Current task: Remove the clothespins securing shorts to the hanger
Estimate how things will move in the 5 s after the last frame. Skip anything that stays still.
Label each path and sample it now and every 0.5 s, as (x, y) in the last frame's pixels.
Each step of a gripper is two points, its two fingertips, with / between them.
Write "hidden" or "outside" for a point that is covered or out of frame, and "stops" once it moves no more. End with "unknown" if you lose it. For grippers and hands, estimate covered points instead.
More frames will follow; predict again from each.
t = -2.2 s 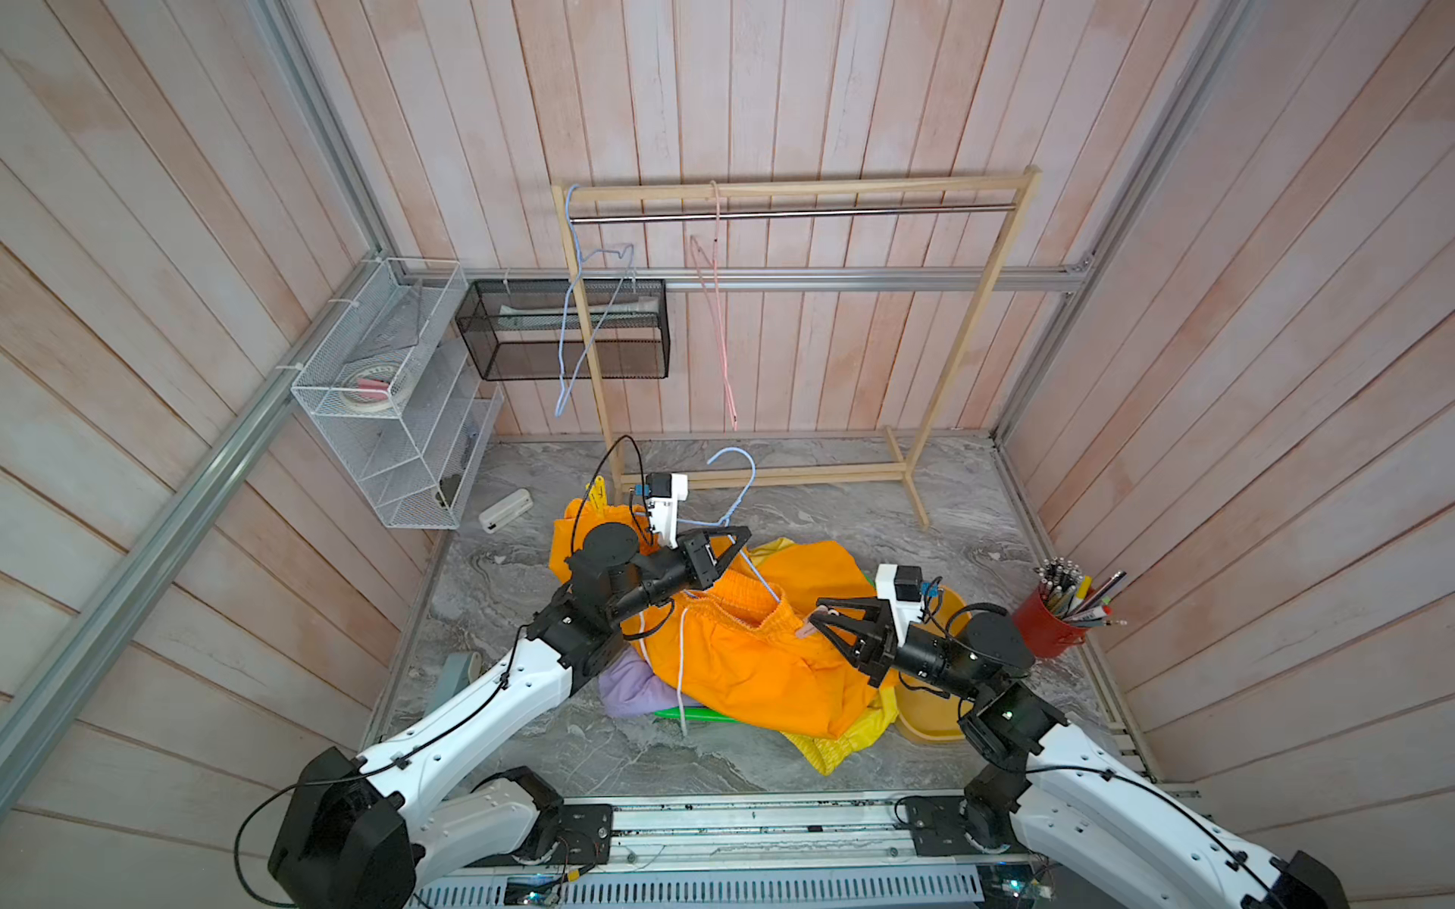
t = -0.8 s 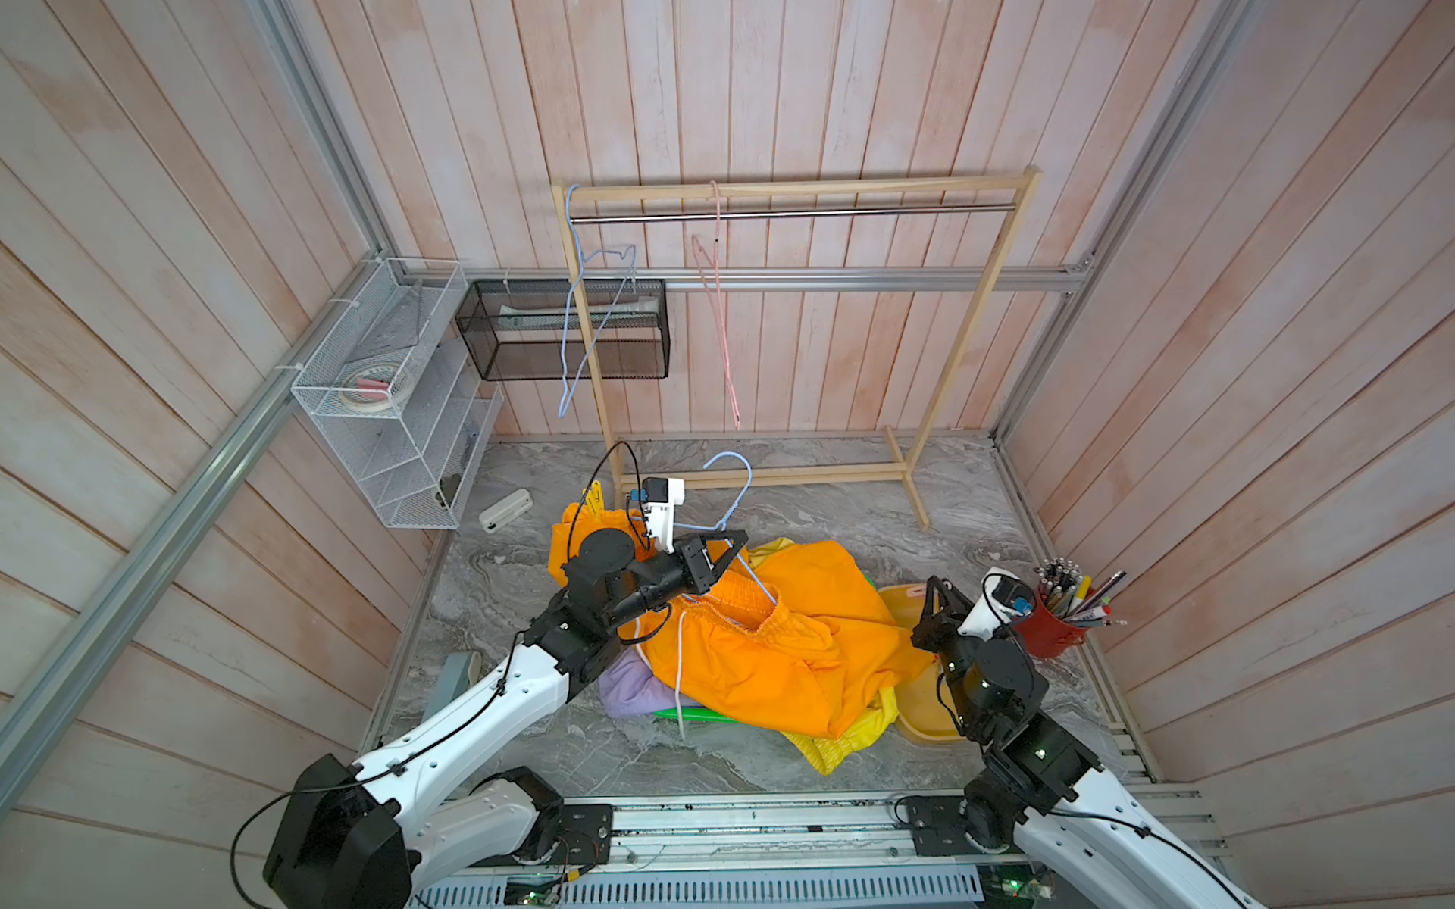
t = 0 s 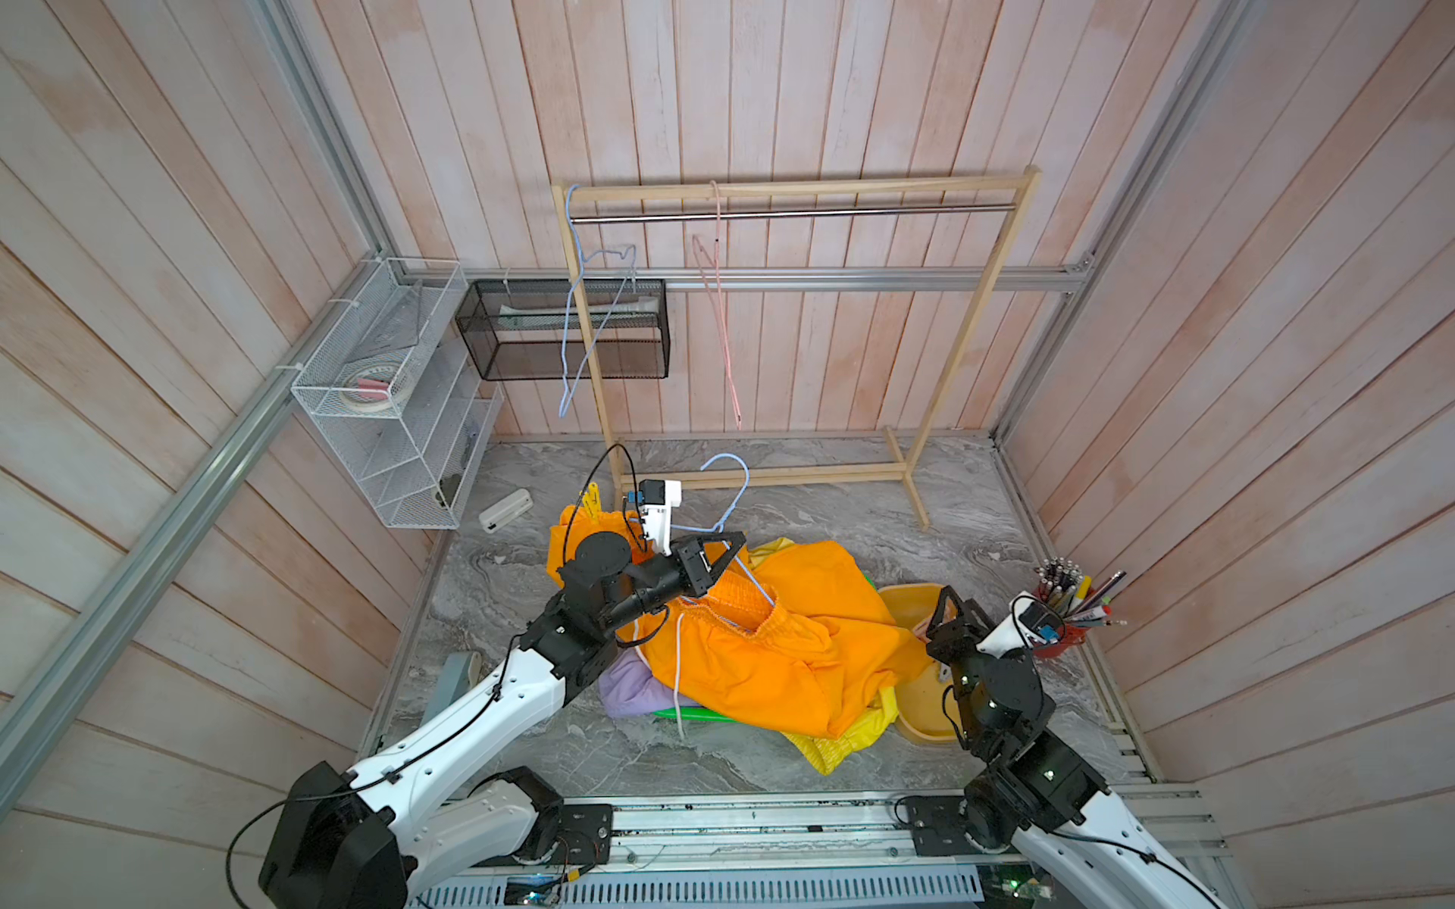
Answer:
light blue wire hanger: (709, 552) (717, 555) (725, 557) (733, 558) (742, 557) (747, 559) (751, 562) (750, 568) (755, 577) (761, 583) (768, 589)
yellow clothespin: (591, 493) (602, 496) (614, 498) (624, 498) (631, 494) (638, 490) (647, 486) hidden (652, 500) (657, 514) (662, 529)
robot's left gripper: (741, 537)/(742, 537) (741, 537)/(742, 537) (749, 538)/(750, 538) (769, 551)/(771, 551) (777, 550)/(778, 550) (784, 555)/(785, 555) (771, 557)/(796, 566) (717, 552)/(753, 553) (586, 511)/(649, 505) (617, 484)/(673, 530) (635, 485)/(662, 552)
robot's right gripper: (946, 588)/(968, 601) (942, 586)/(966, 598) (877, 567)/(896, 563) (808, 586)/(818, 569) (778, 590)/(787, 577) (764, 583)/(765, 582) (775, 580)/(776, 578) (779, 586)/(780, 584) (785, 596)/(787, 593) (794, 601)/(795, 598) (810, 606)/(810, 603)

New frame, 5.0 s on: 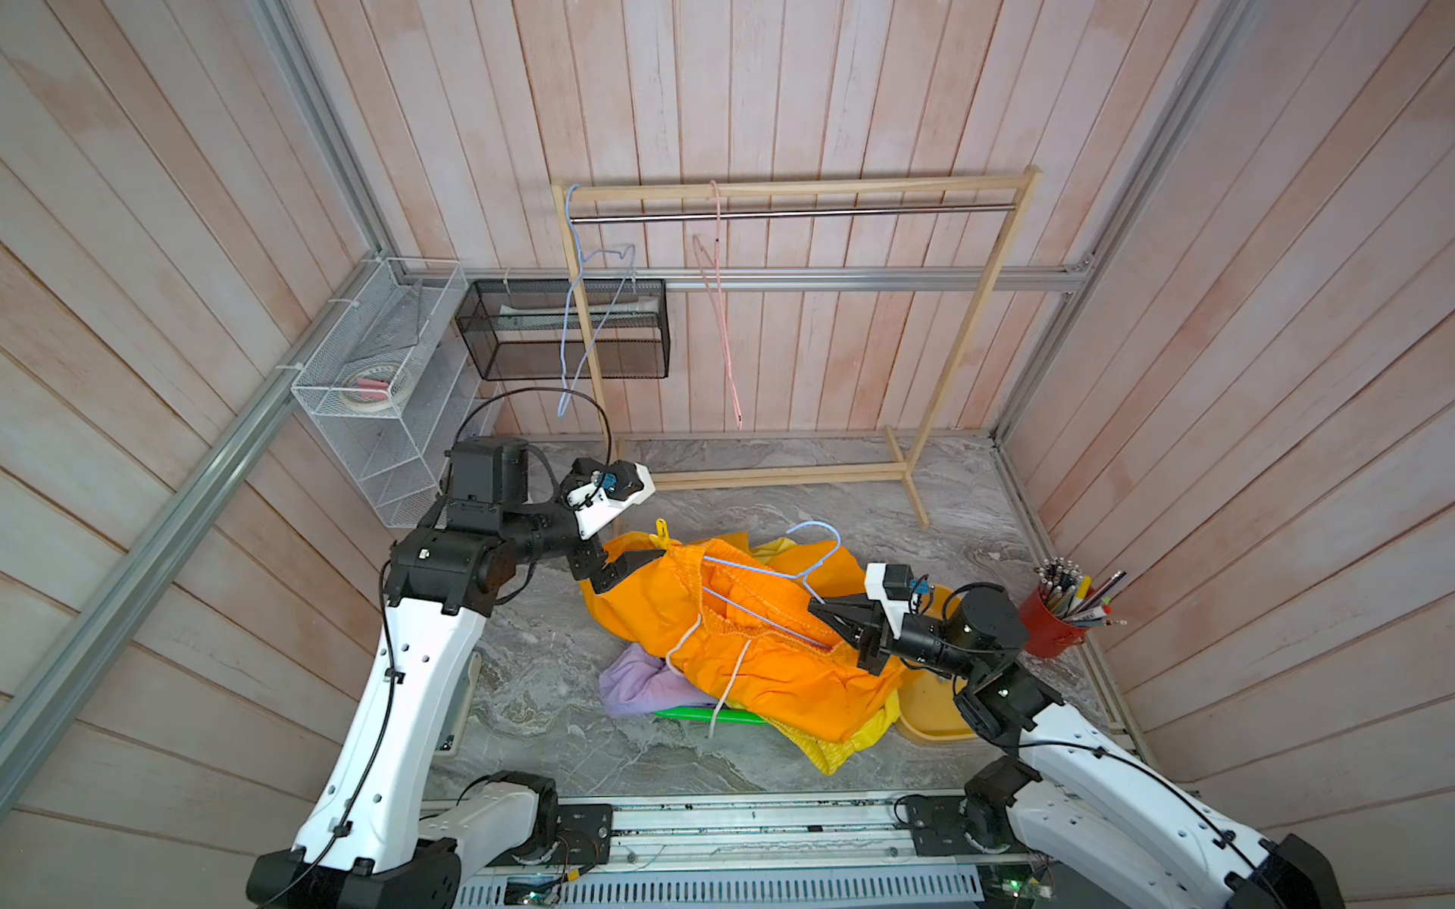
robot's left gripper: (635, 485)/(662, 552) (656, 500)/(672, 568) (661, 514)/(673, 575) (665, 523)/(671, 558) (668, 528)/(672, 554) (670, 533)/(673, 553) (672, 532)/(674, 544) (676, 523)/(679, 535) (651, 482)/(687, 535) (626, 493)/(671, 483) (633, 526)/(672, 497)

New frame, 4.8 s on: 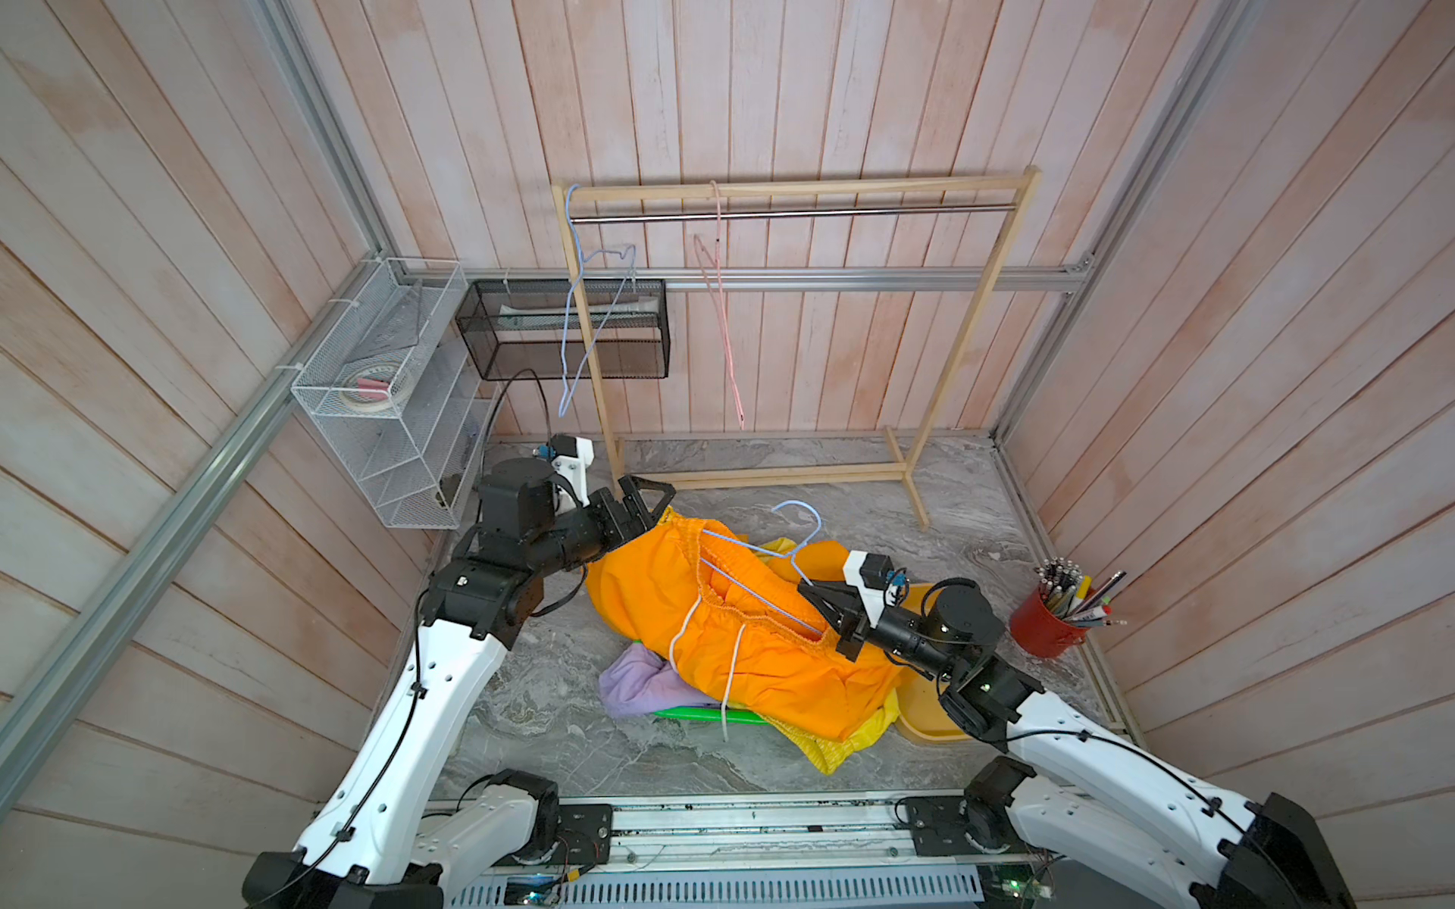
light blue wire hanger: (766, 570) (750, 577) (739, 579) stops
yellow clothespin: (666, 516) (652, 516) (650, 520) (646, 523) (641, 523) (641, 523) (641, 520) (632, 539) stops
robot's left gripper: (632, 516)/(672, 491) (639, 538)/(670, 507) (648, 536)/(668, 510) (649, 531)/(662, 513) (649, 526)/(654, 518) (649, 525)/(655, 517) (652, 525)/(657, 518) (645, 538)/(651, 531) (645, 544)/(651, 538) stops
robot's right gripper: (799, 586)/(801, 584) (790, 596)/(791, 594) (779, 602)/(781, 600) (780, 603)/(782, 600) (777, 607)/(779, 604) (778, 607)/(780, 604) (775, 608)/(777, 605) (779, 598)/(781, 596) stops

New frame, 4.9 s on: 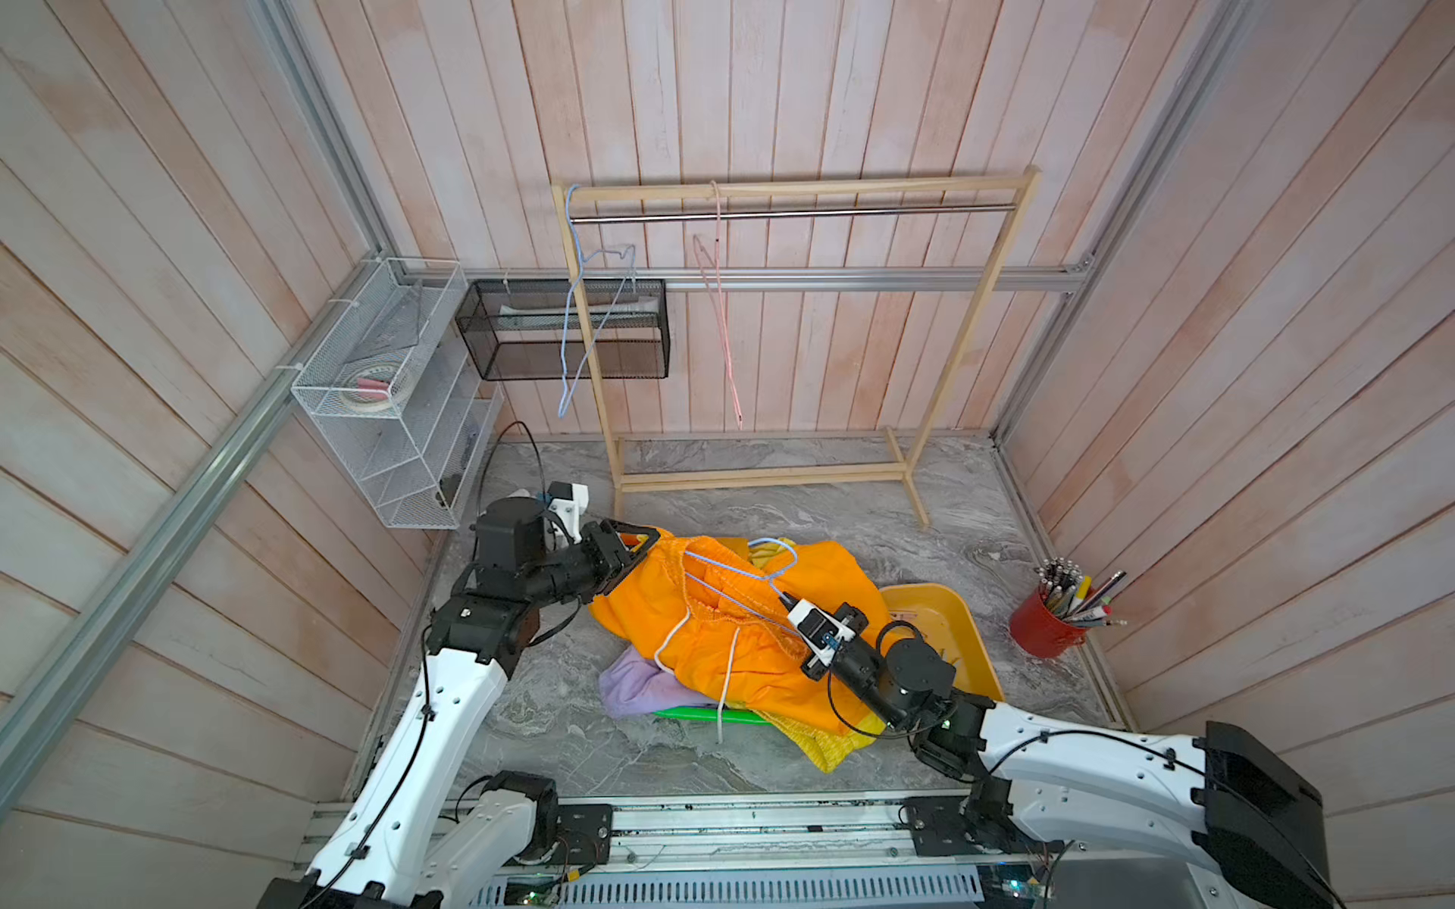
light blue wire hanger: (739, 584) (739, 584) (739, 584) (739, 582) (737, 582) (743, 579) (731, 584) (718, 595) (707, 634) (691, 693) (691, 693)
yellow clothespin: (634, 543) (634, 543) (634, 543) (643, 538) (644, 537) (650, 548) (656, 548) (655, 541) (648, 532) (650, 532) (721, 548)
robot's left gripper: (645, 550)/(657, 534) (634, 551)/(648, 533) (639, 547)/(647, 534) (640, 541)/(644, 535) (637, 541)/(641, 536) (637, 554)/(639, 550) (638, 552)/(640, 550) (636, 542)/(637, 540) (630, 532)/(631, 530) (630, 531)/(631, 529) (700, 545)/(702, 544)
robot's right gripper: (782, 597)/(784, 595) (781, 598)/(784, 595) (781, 599)/(783, 597) (780, 600)/(782, 597) (778, 599)/(780, 596) (780, 591)/(783, 588) (769, 598)/(771, 596) (764, 620)/(782, 596) (770, 634)/(792, 602) (772, 635)/(795, 604) (870, 562)/(908, 549)

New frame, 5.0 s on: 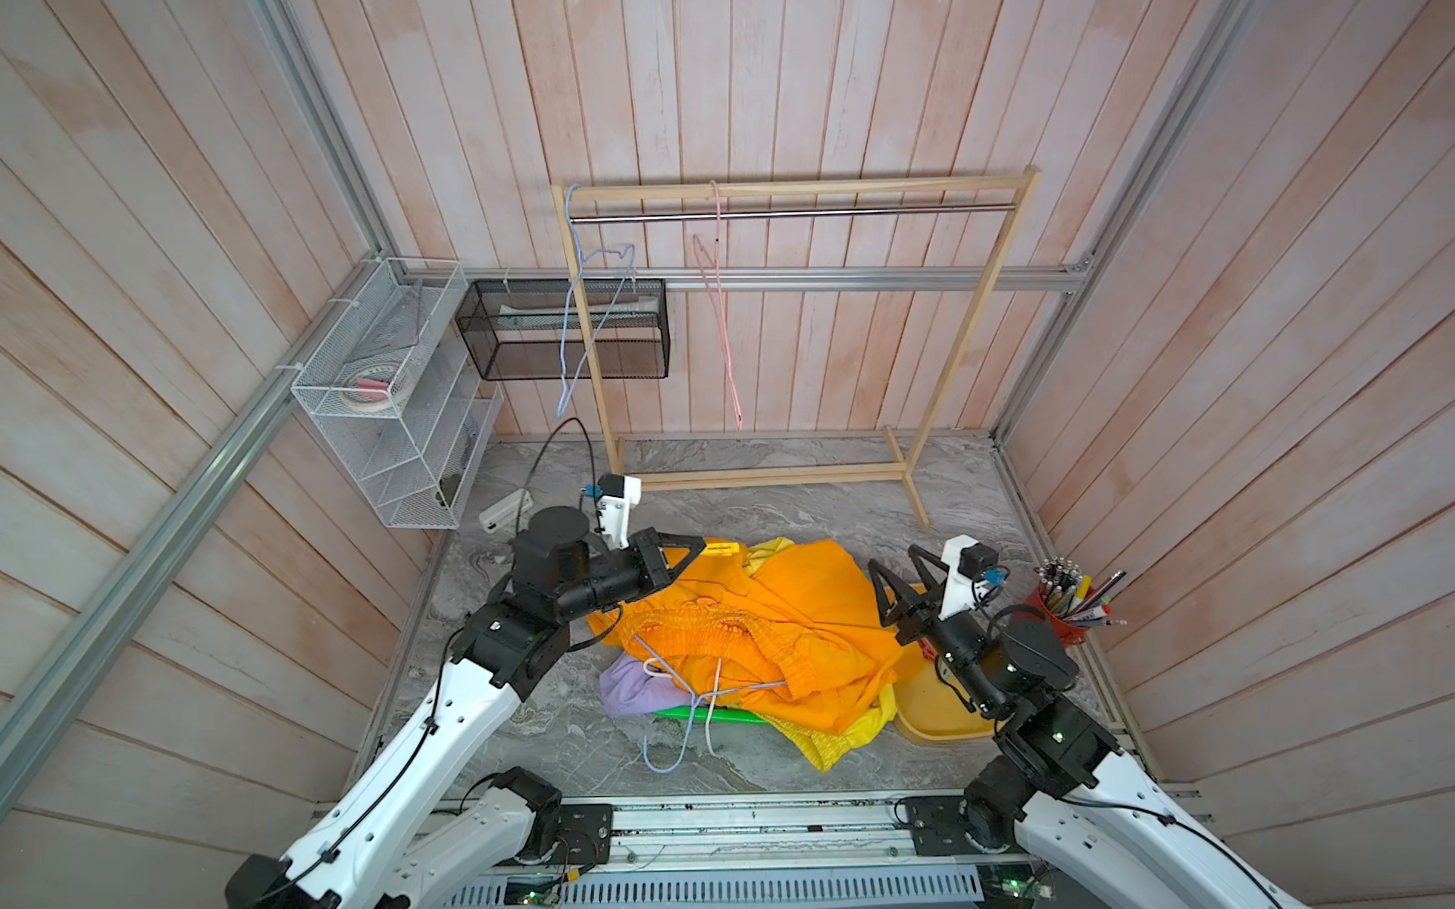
light blue wire hanger: (691, 693) (691, 693) (691, 693) (691, 693) (691, 693) (691, 693) (691, 693) (691, 693) (693, 683) (696, 667) (700, 651)
yellow clothespin: (721, 548) (850, 559) (934, 589) (950, 633) (937, 675) (928, 689) hidden hidden hidden hidden hidden
robot's left gripper: (700, 545)/(702, 544) (833, 551)/(836, 551) (924, 580)/(927, 580) (949, 628)/(960, 630) (922, 625)/(976, 634) (844, 569)/(899, 577) (678, 543)/(722, 528) (640, 558)/(681, 535) (608, 578)/(651, 552) (608, 592)/(649, 567) (607, 593)/(647, 569)
robot's right gripper: (870, 562)/(908, 549) (951, 558)/(1011, 562) (1011, 573)/(1070, 585) (1012, 573)/(1070, 585) (999, 569)/(1060, 581) (920, 565)/(981, 557) (805, 636)/(839, 595) (729, 704)/(745, 655) (695, 716)/(701, 676) (698, 719)/(699, 702) (712, 661)/(714, 656)

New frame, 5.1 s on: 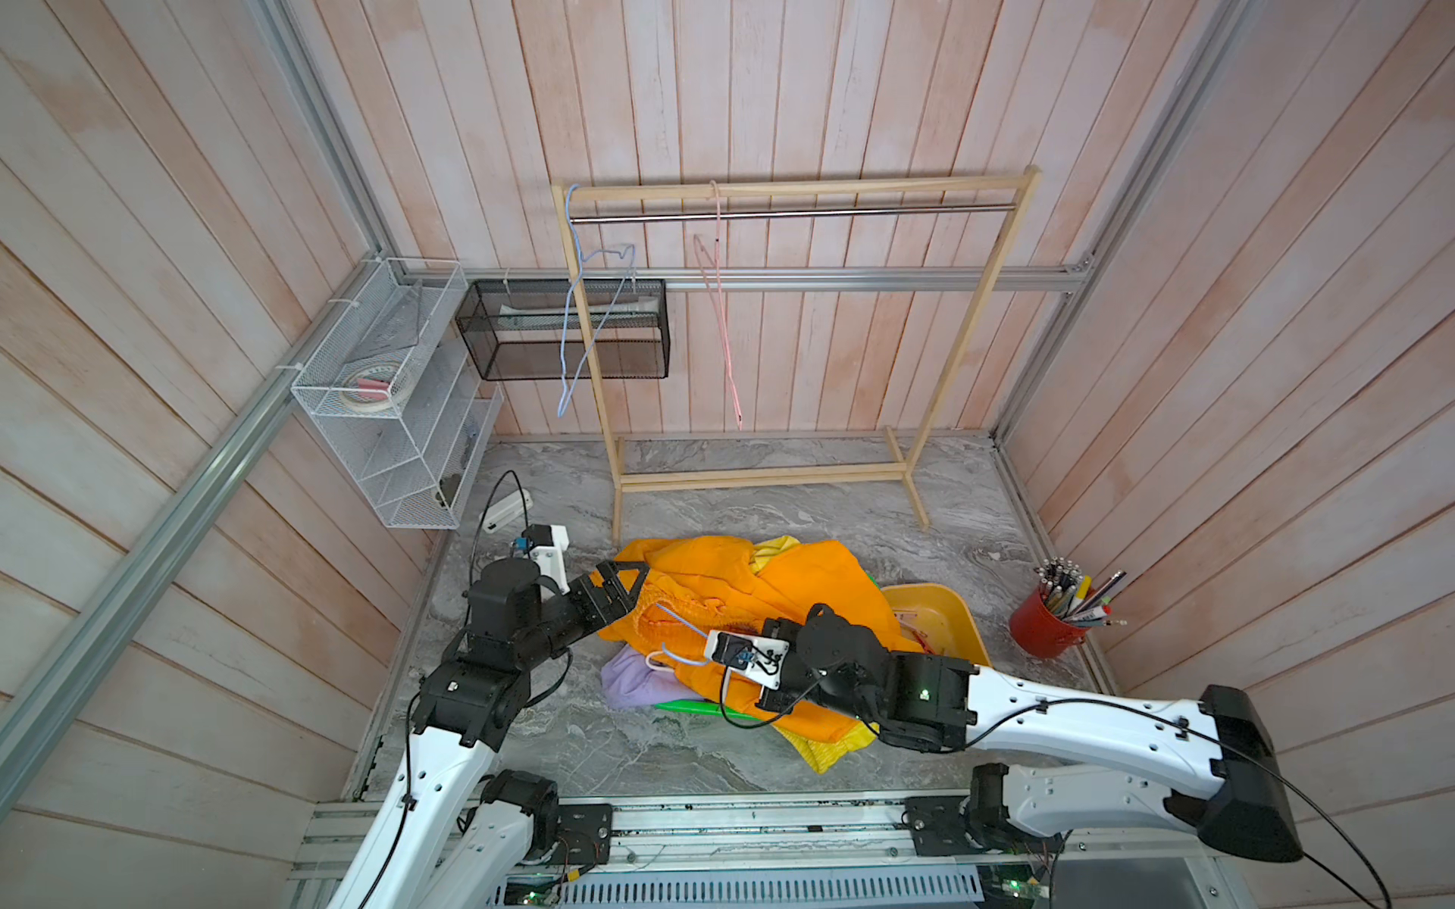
orange shorts: (753, 627) (756, 629) (759, 628) (758, 628) (753, 623) (758, 627) (783, 635) (797, 635) (790, 638) stops
light blue wire hanger: (700, 648) (739, 599) (749, 599) (756, 599) (764, 583) (750, 541) (750, 474) (801, 464) (827, 511) (831, 523) (829, 527)
robot's left gripper: (606, 591)/(646, 568) (635, 595)/(680, 582) (622, 579)/(676, 564) (644, 561)/(648, 560) (625, 496)/(626, 496) (636, 536)/(637, 536) (696, 566)/(697, 566) (811, 618)/(813, 619) (780, 618)/(835, 633) (725, 556)/(774, 555) (784, 547)/(802, 544)
robot's right gripper: (721, 649)/(722, 645) (760, 603)/(761, 599) (770, 617)/(772, 613) (779, 623)/(781, 619) (788, 637)/(789, 632) (782, 571)/(785, 567) (772, 485)/(775, 481) (829, 519)/(832, 516) (849, 553)/(852, 551) stops

